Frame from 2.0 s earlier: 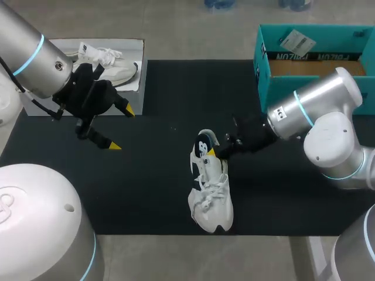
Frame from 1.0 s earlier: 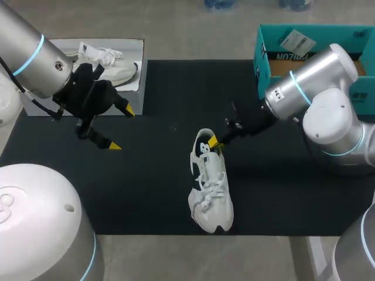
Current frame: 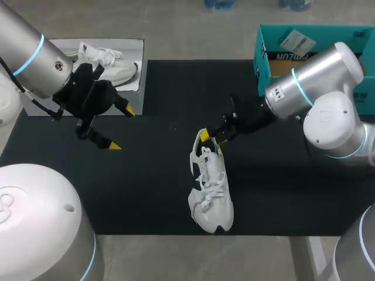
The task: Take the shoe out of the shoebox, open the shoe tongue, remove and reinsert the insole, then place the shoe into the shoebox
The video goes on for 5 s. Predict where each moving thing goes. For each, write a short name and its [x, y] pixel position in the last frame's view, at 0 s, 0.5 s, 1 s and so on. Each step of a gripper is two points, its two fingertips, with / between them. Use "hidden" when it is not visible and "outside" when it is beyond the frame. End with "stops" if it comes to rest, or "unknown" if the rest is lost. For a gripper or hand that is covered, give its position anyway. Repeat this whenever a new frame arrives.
robot's right gripper: [202, 140]/[214, 142] [197, 135]/[219, 141] [188, 134]/[216, 140] [193, 137]/[216, 137] [205, 148]/[207, 148] [206, 162]/[206, 162] [204, 162]/[204, 162] [206, 166]/[206, 166] [207, 171]/[207, 171] [213, 158]/[213, 158] [207, 164]/[207, 164]

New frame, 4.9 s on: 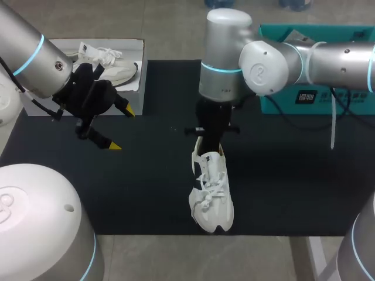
robot's right gripper: [207, 163]/[207, 163] [203, 166]/[217, 166] [195, 156]/[223, 155] [199, 139]/[219, 137] [207, 161]/[208, 161] [208, 160]/[208, 160] [203, 144]/[212, 142] [195, 147]/[220, 140] [207, 151]/[221, 134] [216, 154]/[218, 134] [216, 146]/[219, 124]

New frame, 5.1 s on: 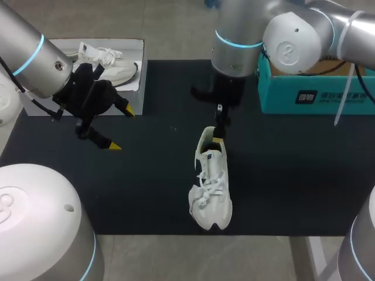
white sneaker: [211, 179] [211, 179] [211, 179] [213, 176] [215, 174] [218, 163] [231, 134] [234, 125] [247, 116] [306, 87] [352, 71]
robot's right gripper: [217, 143]/[219, 121] [214, 138]/[215, 118] [212, 145]/[214, 126] [211, 145]/[213, 130] [212, 140]/[213, 138] [220, 124]/[220, 122] [236, 82]/[236, 80] [234, 77]/[234, 74] [245, 71]/[245, 68] [314, 42]/[315, 39] [360, 24]/[361, 21]

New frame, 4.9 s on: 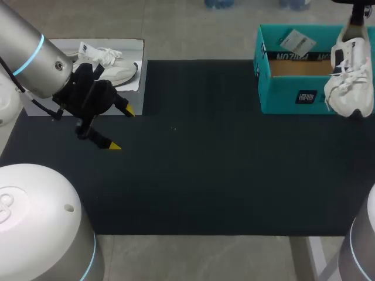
white sneaker: [350, 73] [357, 66] [358, 59] [338, 42] [329, 35] [329, 37] [329, 38] [329, 41] [329, 45] [330, 50] [328, 56]
robot's right gripper: [355, 27]/[356, 25] [364, 19]/[364, 17] [365, 18]/[365, 15] [369, 7]/[371, 5] [370, 7]/[373, 6] outside outside outside outside outside [374, 44]/outside

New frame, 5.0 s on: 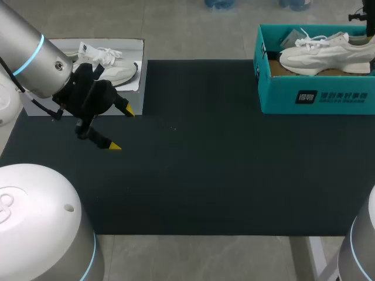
white sneaker: [328, 56] [324, 68] [323, 76] [322, 81] stops
robot's left gripper: [130, 118]/[119, 147] [130, 118]/[119, 147] [130, 118]/[119, 147] [130, 118]/[119, 147] [130, 118]/[119, 147] [130, 118]/[119, 147] [128, 114]/[116, 143] [100, 86]/[82, 110] [91, 81]/[65, 97] [92, 78]/[66, 93] [76, 67]/[47, 74]
robot's right gripper: [374, 44]/outside [368, 61]/[371, 60] [363, 76]/[365, 76] [362, 79]/[365, 79] [354, 70]/[371, 69] [350, 45]/outside stops

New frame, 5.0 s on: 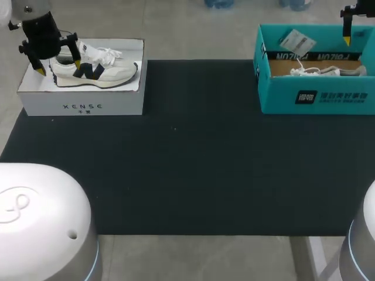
white sneaker with black N logo: [93, 68] [93, 68] [93, 68] [93, 68] [93, 68] [93, 68] [93, 68] [93, 63] [90, 56] [80, 39] [76, 20]
robot's left gripper: [76, 67]/[47, 74] [59, 56]/[32, 58] [60, 52]/[35, 52] [63, 54]/[39, 54] [63, 60]/[40, 59] [68, 58]/[44, 59] [64, 60]/[49, 60] [57, 62]/[55, 62] [52, 58]/[50, 58] [38, 37]/[36, 37] [30, 14]/[28, 13]

